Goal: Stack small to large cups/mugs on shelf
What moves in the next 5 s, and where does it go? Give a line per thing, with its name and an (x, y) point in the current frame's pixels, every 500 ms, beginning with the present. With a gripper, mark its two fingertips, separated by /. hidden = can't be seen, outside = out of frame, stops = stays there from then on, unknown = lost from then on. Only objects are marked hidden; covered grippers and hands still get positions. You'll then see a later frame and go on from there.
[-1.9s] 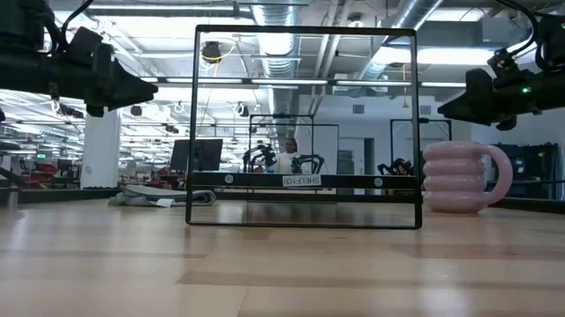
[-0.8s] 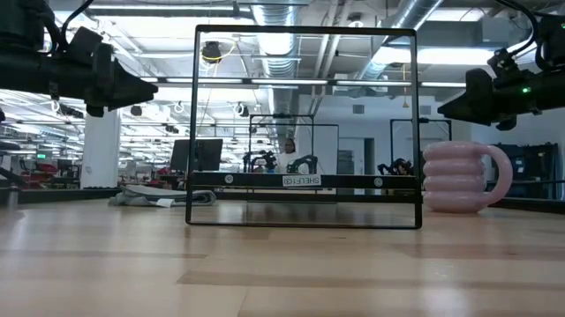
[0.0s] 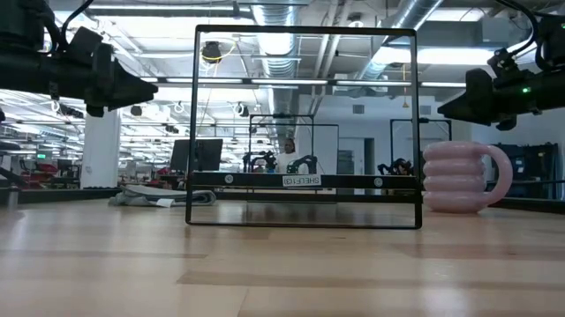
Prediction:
robot's right gripper: (438, 111)/(445, 115) (438, 111)/(445, 114) (441, 77)/(447, 82) (423, 11)/(420, 24) (430, 52)/(436, 58) (436, 81)/(441, 85) (447, 91)/(463, 96) (474, 102)/(497, 103) (481, 134)/(504, 128) (500, 155)/(521, 145) (477, 166)/(498, 162)

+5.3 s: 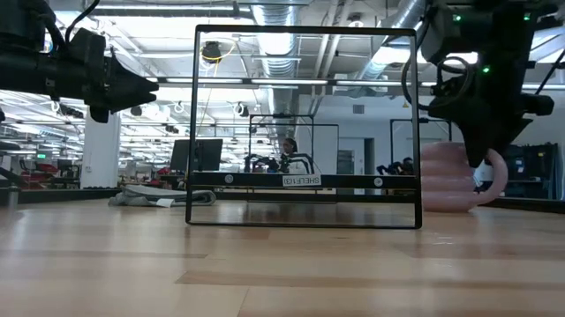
pink ribbed mug: (457, 177) (426, 150) (395, 124) (364, 106) (334, 124) (304, 143) (302, 151) stops
robot's right gripper: (474, 168)/(489, 165) (479, 166)/(484, 165) (442, 136)/(446, 135) (380, 87)/(381, 88) (347, 103)/(347, 102) (321, 131)/(321, 131) (320, 142)/(319, 141) (321, 143)/(320, 142) (318, 142)/(317, 141) stops

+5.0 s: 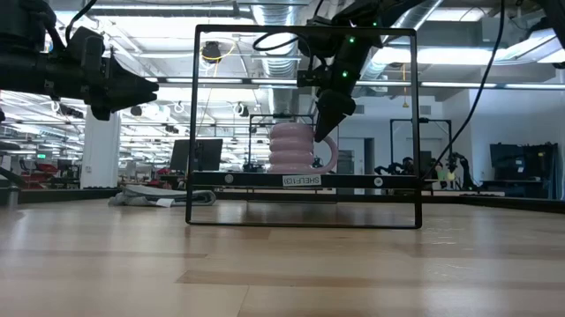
robot's right gripper: (317, 142)/(316, 138) (319, 128)/(317, 124) (332, 84)/(331, 87) outside/(382, 11) outside outside outside outside outside outside outside

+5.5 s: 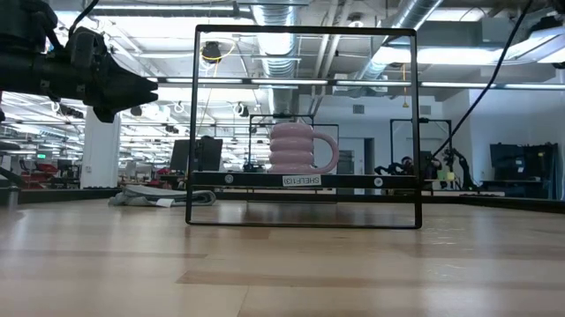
pink mug with white handle: hidden hidden (554, 109) (490, 100) (393, 96) (341, 69) (325, 82) (317, 108) (309, 133) (305, 139) (302, 141)
robot's left gripper: (157, 97)/(156, 88) (157, 97)/(156, 88) (157, 97)/(156, 89) (157, 97)/(156, 89) (157, 97)/(156, 89) (157, 97)/(156, 89) (158, 100)/(157, 91) (159, 110)/(159, 102) stops
robot's right gripper: outside outside outside (472, 72)/(473, 72) (391, 89)/(391, 89) (335, 64)/(335, 64) (309, 90)/(309, 90) (306, 127)/(306, 127) (301, 126)/(300, 126) stops

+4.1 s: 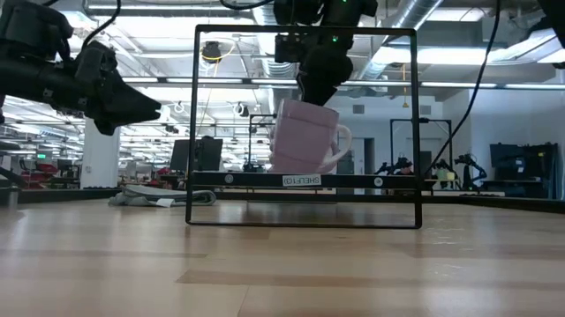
robot's right gripper: (301, 126)/(301, 126) (301, 126)/(300, 126) (301, 126)/(300, 126) (298, 125)/(297, 124) (299, 118)/(298, 115) (283, 40)/(286, 41) outside (391, 24)/(391, 25) (354, 88)/(356, 88) (340, 128)/(341, 129) (336, 132)/(337, 132)

